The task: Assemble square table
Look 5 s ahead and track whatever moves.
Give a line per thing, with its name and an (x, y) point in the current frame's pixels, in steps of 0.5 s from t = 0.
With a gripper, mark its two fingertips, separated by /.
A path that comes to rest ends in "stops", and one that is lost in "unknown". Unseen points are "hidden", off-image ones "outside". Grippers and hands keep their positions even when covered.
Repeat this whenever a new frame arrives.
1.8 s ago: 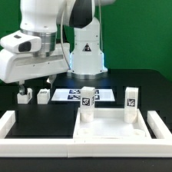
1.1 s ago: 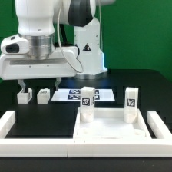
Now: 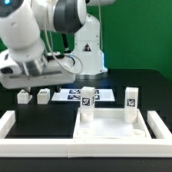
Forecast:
white table leg: (44, 96) (44, 96) (44, 96) (44, 96) (47, 96) (49, 96) (46, 82) (42, 71) (39, 71) (48, 73) (68, 72)
gripper: (34, 94)/(55, 92) (35, 93)/(56, 90) (36, 95)/(57, 92) (37, 97)/(57, 94) (44, 96)/(52, 95) (44, 96)/(53, 95) (41, 78)/(50, 76) (39, 80)/(48, 78) (33, 74)/(44, 71) (42, 77)/(54, 75) (73, 71)/(86, 70)

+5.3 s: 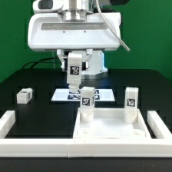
white table leg: (75, 72) (91, 77) (134, 99) (135, 102) (137, 109) (138, 114) (138, 117) (135, 118) stops
gripper: (68, 70)/(81, 70) (88, 77)/(101, 76) (130, 97)/(144, 96) (129, 100)/(143, 99) (131, 107)/(145, 106) (132, 113)/(146, 113) (131, 116)/(145, 116) (126, 117)/(149, 116) (122, 117)/(153, 116) (122, 111)/(154, 109) (117, 111)/(149, 110)

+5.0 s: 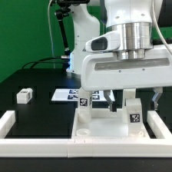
white table leg: (134, 118) (134, 118) (134, 118) (139, 118) (146, 118) (150, 117) stops
white square tabletop with two attached legs: (109, 125) (109, 125) (109, 125) (113, 125) (119, 125) (121, 125) stops
gripper: (117, 111)/(149, 110) (118, 115)/(150, 114) (127, 115)/(141, 115) (130, 114)/(142, 117) (141, 114)/(147, 119) (149, 113)/(152, 119) (147, 109)/(168, 118) (139, 111)/(169, 116) (136, 113)/(168, 113) (145, 113)/(159, 114) (145, 112)/(155, 116)

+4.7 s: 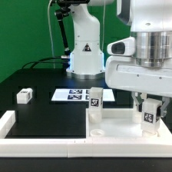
gripper: (145, 112)/(158, 115) (146, 112)/(153, 116) (149, 111)/(153, 116) (140, 109)/(165, 117) (137, 110)/(170, 114) (144, 111)/(167, 113) (148, 111)/(162, 114) (148, 111)/(156, 116) (153, 112)/(157, 116) (141, 114)/(166, 120) (139, 114)/(170, 117)

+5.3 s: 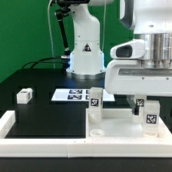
gripper: (138, 115)/(170, 116) (147, 115)/(161, 117) (148, 114)/(156, 118) (148, 114)/(155, 119) (141, 114)/(168, 119) (138, 115)/(170, 116) (140, 115)/(167, 116) (144, 115)/(157, 117) (141, 114)/(147, 118) (141, 113)/(148, 119) (140, 113)/(165, 119)

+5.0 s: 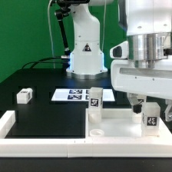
gripper: (140, 113)/(165, 119) (137, 115)/(169, 116) (141, 115)/(161, 116) (143, 115)/(156, 117) (146, 113)/(150, 118) (148, 113)/(149, 118) (142, 114)/(163, 122) (139, 114)/(170, 118) (139, 116)/(170, 117) (145, 116)/(159, 118) (145, 114)/(154, 118)

